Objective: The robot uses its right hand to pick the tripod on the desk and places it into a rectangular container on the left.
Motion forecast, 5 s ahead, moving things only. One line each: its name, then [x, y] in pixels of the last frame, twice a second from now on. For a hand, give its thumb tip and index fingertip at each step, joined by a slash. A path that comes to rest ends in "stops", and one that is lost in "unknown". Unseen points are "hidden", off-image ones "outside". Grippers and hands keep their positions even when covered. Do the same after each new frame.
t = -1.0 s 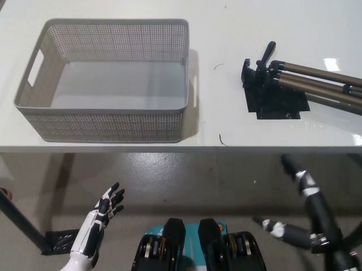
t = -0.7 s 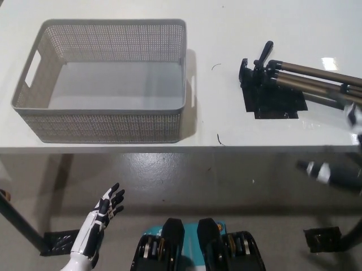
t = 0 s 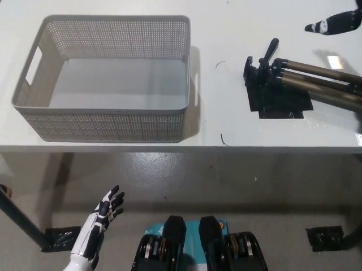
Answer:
folded bronze and black tripod: [335, 86] [335, 86] [335, 86] [335, 86] [342, 93] [345, 98] [339, 94] [322, 50] [320, 14] [253, 5] [178, 25]
left robot hand: [106, 202]/[118, 186] [107, 203]/[119, 186] [107, 204]/[120, 186] [101, 205]/[117, 189] [100, 206]/[117, 189] [98, 207]/[115, 190] [99, 208]/[116, 191] [99, 208]/[117, 191] [99, 209]/[116, 191] [101, 213]/[118, 197] [106, 215]/[124, 199]
right robot hand: [305, 28]/[346, 0] [304, 68]/[311, 19] [286, 94]/[283, 50] [296, 108]/[284, 68] [299, 111]/[295, 70] [299, 105]/[314, 73] [290, 98]/[307, 56] [292, 34]/[307, 3] [320, 0]/[334, 0] outside [104, 3]/[116, 0]

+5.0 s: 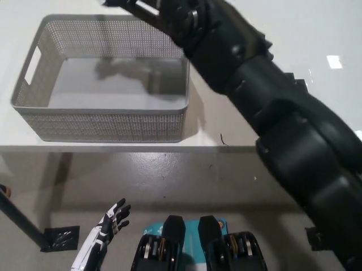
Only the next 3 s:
folded bronze and black tripod: [178, 25] [156, 60] [164, 61] stops
left robot hand: [106, 215]/[124, 199] [109, 215]/[127, 199] [112, 213]/[131, 198] [113, 215]/[131, 200] [113, 218]/[131, 203] [113, 219]/[131, 205] [112, 216]/[130, 202]
right robot hand: [104, 3]/[116, 0] [94, 51]/[71, 0] [120, 51]/[102, 0] outside [291, 62]/[325, 0] [317, 161]/[352, 95] [274, 229]/[309, 174]

